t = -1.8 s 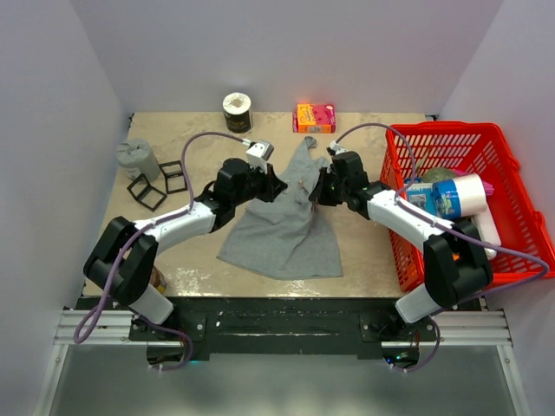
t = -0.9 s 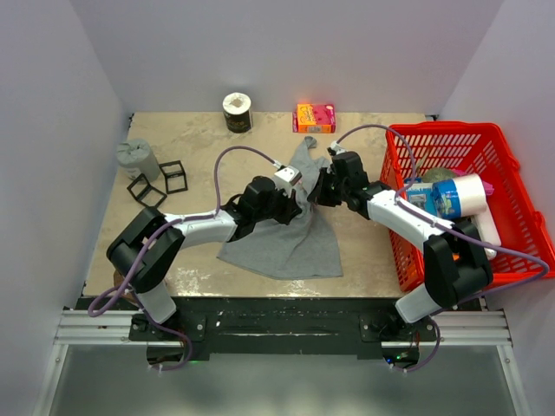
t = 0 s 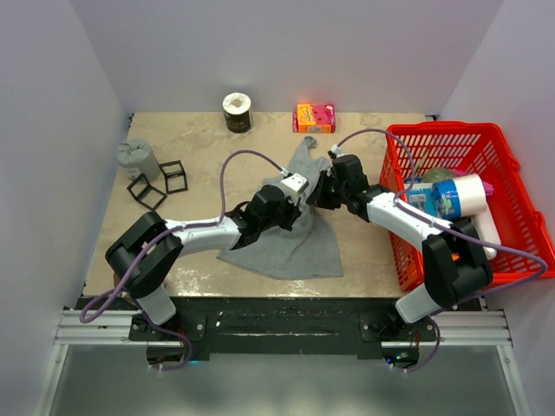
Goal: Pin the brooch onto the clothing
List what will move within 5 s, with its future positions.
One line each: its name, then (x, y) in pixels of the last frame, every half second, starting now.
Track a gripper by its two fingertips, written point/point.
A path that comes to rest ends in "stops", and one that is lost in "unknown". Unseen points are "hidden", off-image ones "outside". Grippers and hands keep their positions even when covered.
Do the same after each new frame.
robot's right gripper: (308, 201)/(308, 201) (306, 204)/(306, 204) (303, 204)/(317, 206) (307, 217)/(316, 218) (311, 219)/(315, 220) (309, 215)/(309, 215) (304, 218)/(304, 218) (302, 222)/(302, 222) (299, 226)/(299, 226) (294, 224)/(310, 219) (314, 211)/(333, 206)

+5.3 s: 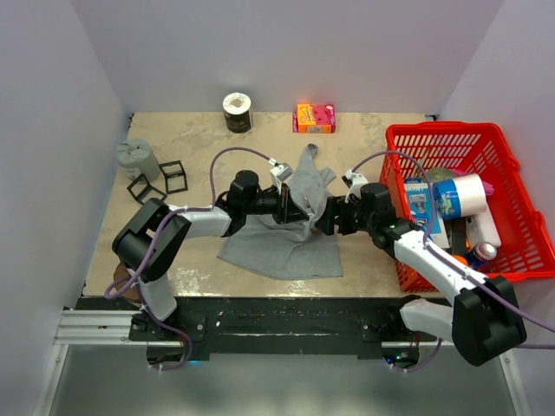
robot's right gripper: (316, 224)/(334, 221) (316, 221)/(323, 219) (315, 222)/(315, 222) (312, 224)/(312, 224) (308, 226)/(308, 226) (308, 226)/(308, 226) (309, 229)/(309, 229) (310, 227)/(310, 227) (309, 231)/(309, 231) stops

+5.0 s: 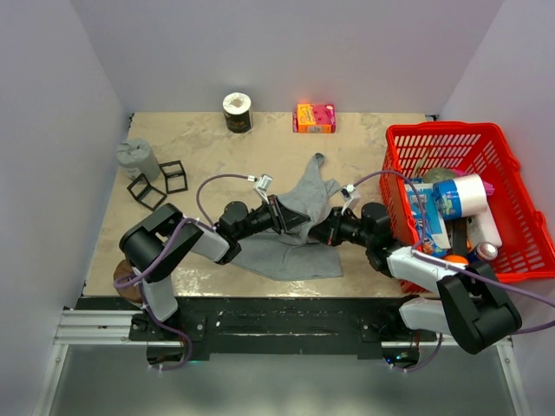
round brooch: (310, 220) (306, 220) (302, 221) (300, 223) (300, 224) (298, 224) (296, 223) (293, 223) (292, 231) (293, 234) (295, 236)
robot's left gripper: (309, 218)/(310, 218) (310, 217)/(311, 218) (304, 215)/(305, 216) (302, 219)/(302, 219) (301, 220)/(301, 221) (299, 219)/(305, 226) (286, 194)/(293, 209) (289, 221)/(289, 232) (289, 219)/(291, 233) (293, 229)/(293, 233) (295, 233)/(295, 233)
robot's right gripper: (306, 231)/(306, 231) (306, 233)/(307, 232) (305, 220)/(317, 215) (303, 223)/(312, 217) (301, 225)/(304, 221) (302, 227)/(302, 227) (300, 223)/(300, 223) (298, 221)/(298, 221) (296, 229)/(296, 229) (294, 232)/(294, 232) (298, 227)/(301, 224)

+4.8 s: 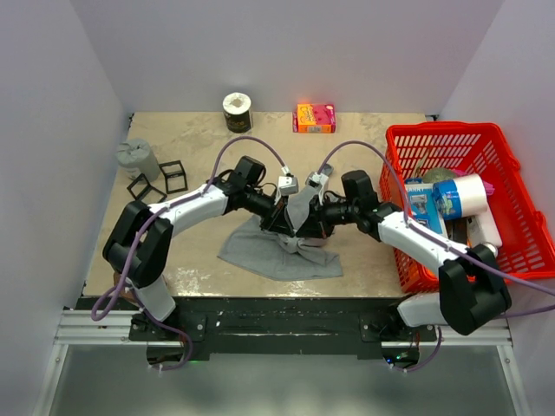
round brooch: (294, 236) (294, 229) (291, 218) (289, 216) (285, 210) (285, 207) (286, 209) (286, 212) stops
robot's left gripper: (294, 235)/(294, 235) (294, 235)/(294, 235) (290, 219)/(290, 220) (288, 218)/(288, 218) (283, 211)/(283, 211) (282, 208)/(282, 209) (284, 211)/(284, 211) (283, 211)/(283, 211) (284, 215)/(284, 216) stops
robot's right gripper: (297, 233)/(297, 233) (303, 220)/(318, 211) (301, 230)/(315, 221) (302, 224)/(303, 224) (309, 221)/(309, 221) (308, 228)/(308, 228) (297, 236)/(297, 236) (294, 230)/(305, 223) (293, 223)/(301, 215) (290, 220)/(296, 213) (289, 220)/(293, 213)

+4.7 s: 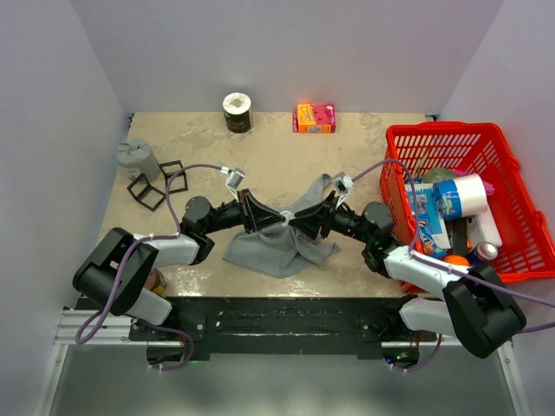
round brooch: (286, 217) (285, 215) (284, 213) (284, 211) (283, 210) stops
robot's left gripper: (284, 217)/(284, 217) (284, 216)/(284, 217) (284, 215)/(284, 215) (283, 213)/(283, 213) (282, 212)/(282, 212) (282, 212)/(282, 212) (283, 201)/(285, 202) (246, 184)/(271, 187) (220, 246)/(242, 246) (224, 254)/(231, 253) (244, 244)/(244, 244)
robot's right gripper: (289, 221)/(294, 214) (288, 218)/(292, 214) (287, 216)/(289, 213) (286, 213)/(287, 212) (286, 211)/(287, 210) (287, 211)/(289, 210) (293, 210)/(303, 204) (301, 227)/(317, 221) (309, 237)/(326, 232) stops

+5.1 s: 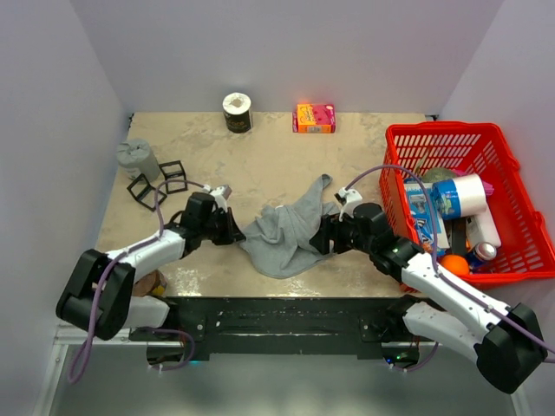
grey tank top: (290, 234) (288, 233) (285, 232) (285, 232) (285, 232) (282, 207) (272, 139) (269, 149) (284, 117) (281, 114) (291, 169)
round brooch: (280, 206) (281, 206) (281, 206) (281, 206) (281, 206) hidden hidden hidden hidden (310, 112) (309, 174)
red star-shaped brooch: hidden hidden hidden hidden hidden hidden hidden hidden hidden (307, 107) (314, 141)
robot's left gripper: (244, 237)/(244, 237) (225, 208)/(225, 208) (227, 209)/(227, 209) (227, 209)/(228, 209) (228, 209)/(228, 209) (220, 154)/(220, 154) (160, 52)/(160, 52) (175, 41)/(175, 41) (221, 33)/(221, 33) (213, 99)/(213, 99) (233, 231)/(233, 231)
robot's right gripper: (310, 241)/(327, 236) (321, 243)/(338, 241) (314, 271)/(326, 271) (310, 279)/(321, 280) (308, 279)/(308, 279) (317, 188)/(317, 188) (372, 91)/(372, 91) (380, 74)/(380, 74) (350, 41)/(350, 41) (369, 86)/(369, 86) (342, 229)/(342, 229)

